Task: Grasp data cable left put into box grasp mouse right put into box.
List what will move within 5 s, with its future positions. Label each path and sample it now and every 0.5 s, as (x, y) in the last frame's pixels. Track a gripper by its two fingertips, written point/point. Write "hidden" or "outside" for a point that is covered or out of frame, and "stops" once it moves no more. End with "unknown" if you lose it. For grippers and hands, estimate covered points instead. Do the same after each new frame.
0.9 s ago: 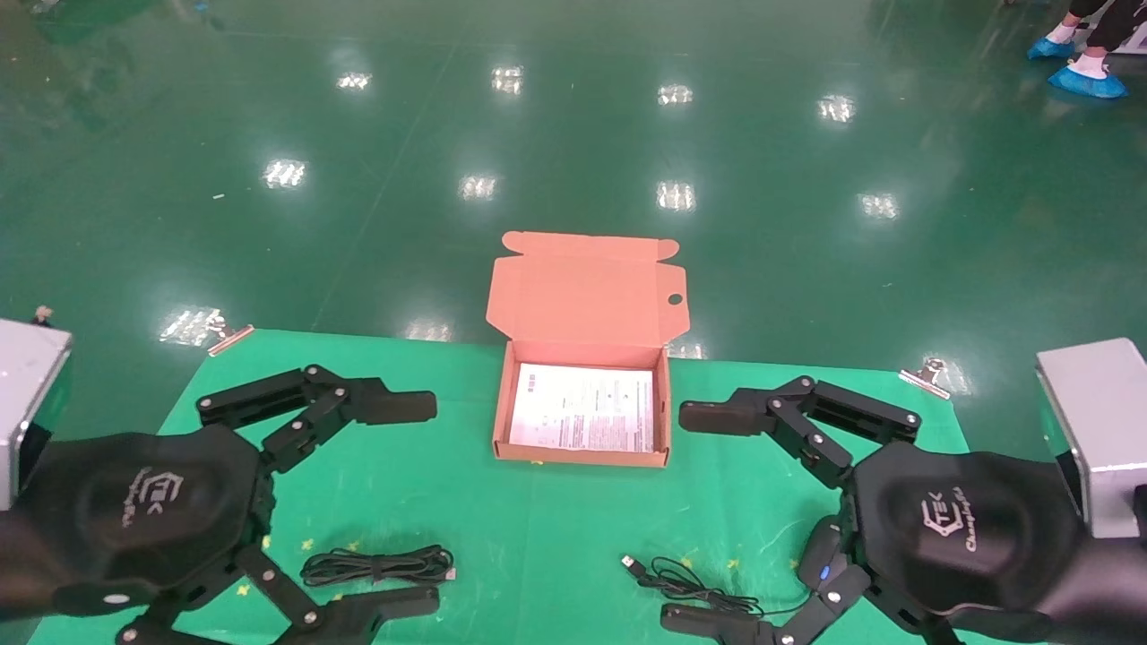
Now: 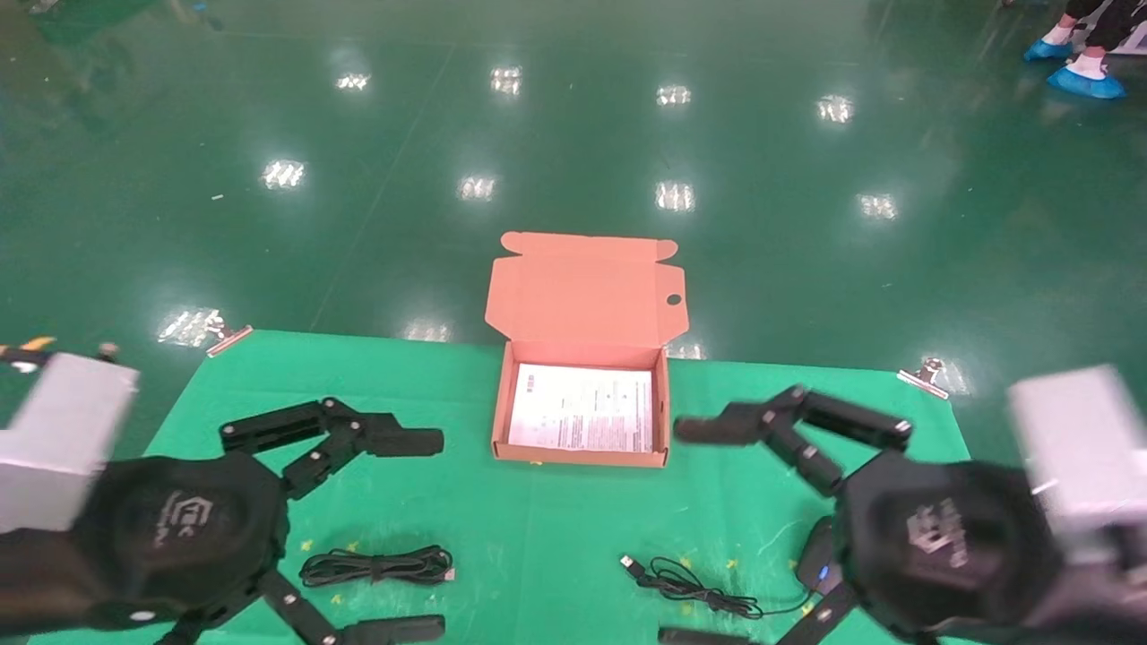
coiled black data cable: (378, 566) (378, 566) (378, 566) (378, 566) (378, 566) (378, 566) (378, 566) (380, 566) (377, 536) (371, 421) (448, 258)
black wired mouse: (826, 554) (826, 554) (826, 554) (826, 554) (826, 554) (826, 554) (826, 554) (826, 554) (828, 550) (835, 503) (667, 197)
robot's left gripper: (429, 616)/(433, 467) outside/(428, 547) (343, 633)/(376, 545) (352, 627)/(369, 549) (364, 618)/(365, 548) (364, 609)/(362, 543) (367, 605)/(366, 549) (370, 592)/(370, 564) (368, 566)/(368, 557) (366, 429)/(366, 423) (426, 275)/(426, 268)
robot's right gripper: (692, 625)/(693, 474) outside/(712, 541) outside/(743, 564) outside/(739, 566) outside/(721, 571) outside/(717, 573) (733, 641)/(717, 579) (726, 625)/(718, 595) (725, 594)/(724, 586) (767, 406)/(767, 401) (710, 134)/(711, 129)

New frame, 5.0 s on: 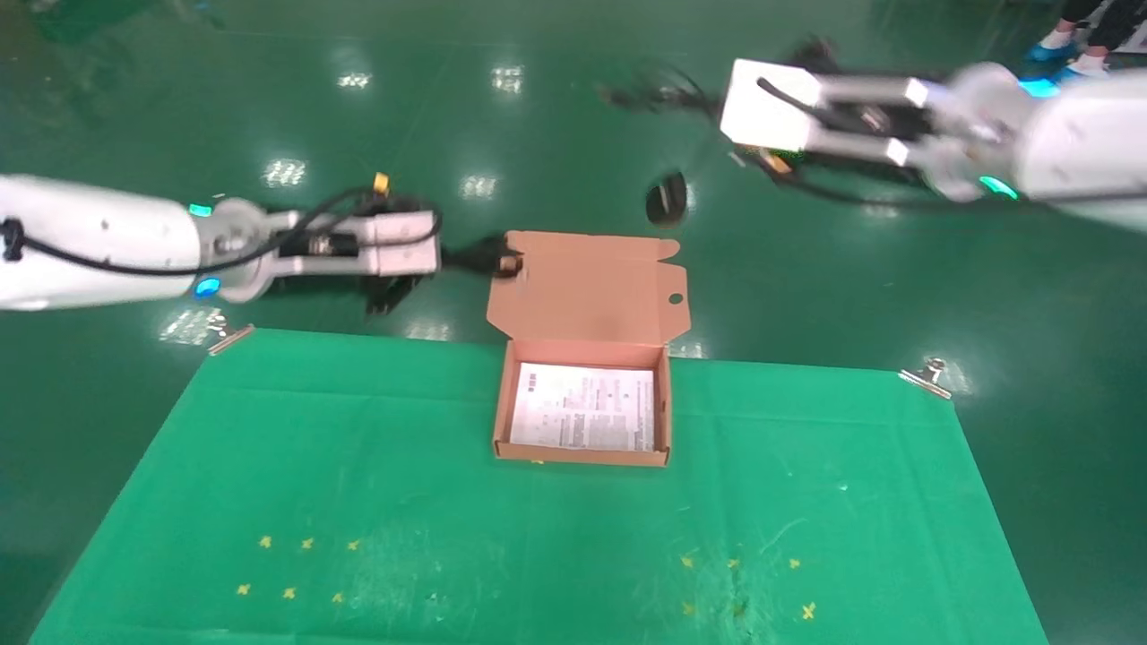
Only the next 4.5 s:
coiled black data cable: (448, 258) (455, 150) (409, 198) (361, 231) (367, 234) (385, 239) (403, 244) (492, 300) (563, 359) (572, 393)
black wired mouse: (667, 197) (593, 202) (597, 207) (533, 320) (539, 337) (547, 376) (554, 415) (555, 430) stops
robot's left gripper: (426, 275)/(426, 268) (433, 174)/(432, 167) (389, 218)/(388, 211) (340, 247)/(339, 240) (335, 249)/(334, 242) (335, 249)/(333, 243) (351, 255)/(350, 249) (484, 314)/(484, 308) (549, 372)/(549, 366) (552, 377)/(552, 369)
robot's right gripper: (710, 134)/(711, 129) (621, 16)/(622, 10) (587, 99)/(588, 94) (536, 190)/(536, 185) (534, 270)/(535, 266) (580, 361)/(581, 358) (588, 363)/(590, 355) (670, 305)/(679, 277) (716, 313)/(734, 258) (721, 321)/(742, 256)

